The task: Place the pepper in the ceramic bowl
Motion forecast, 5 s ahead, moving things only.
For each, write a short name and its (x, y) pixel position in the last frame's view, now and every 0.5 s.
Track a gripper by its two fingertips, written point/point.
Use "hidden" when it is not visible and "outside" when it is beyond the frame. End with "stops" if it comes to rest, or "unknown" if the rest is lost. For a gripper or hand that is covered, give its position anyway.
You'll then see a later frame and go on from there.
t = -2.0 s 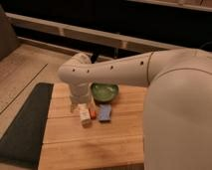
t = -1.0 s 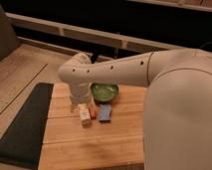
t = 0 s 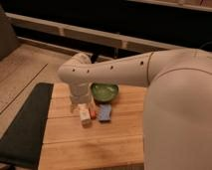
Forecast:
white bottle: (84, 112) (84, 112) (84, 112) (84, 112) (84, 112) (84, 112) (84, 112) (84, 112) (85, 112) (84, 111) (76, 111)
black office chair: hidden hidden hidden hidden (0, 99) (0, 83) (0, 68) (6, 52) (9, 50) (12, 48) (12, 48)
robot's right gripper: (74, 112)/(94, 110) (74, 112)/(94, 109) (93, 105)/(112, 102) (95, 105)/(113, 101) (93, 112)/(111, 108) (92, 113)/(109, 107) (93, 113)/(109, 108) (93, 113)/(109, 107) (93, 112)/(109, 107) (91, 111)/(106, 104) (84, 111)/(98, 102)

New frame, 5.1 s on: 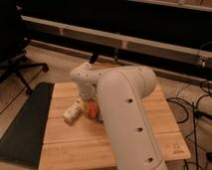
red pepper: (92, 110) (92, 110) (92, 110) (92, 110) (91, 111) (92, 108) (95, 101) (104, 96) hidden hidden hidden
robot's right gripper: (83, 111)/(96, 102) (81, 113)/(95, 105) (85, 117)/(97, 112) (91, 114)/(93, 113) (90, 111)/(91, 110) (90, 109)/(91, 108) (91, 101)/(92, 101) (112, 98)/(113, 97) (113, 98)/(114, 97) (114, 90)/(115, 90) (108, 84)/(109, 83)

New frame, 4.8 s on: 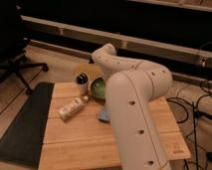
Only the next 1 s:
robot's right gripper: (110, 85)/(111, 85) (105, 85)/(111, 83) (100, 87)/(116, 81)

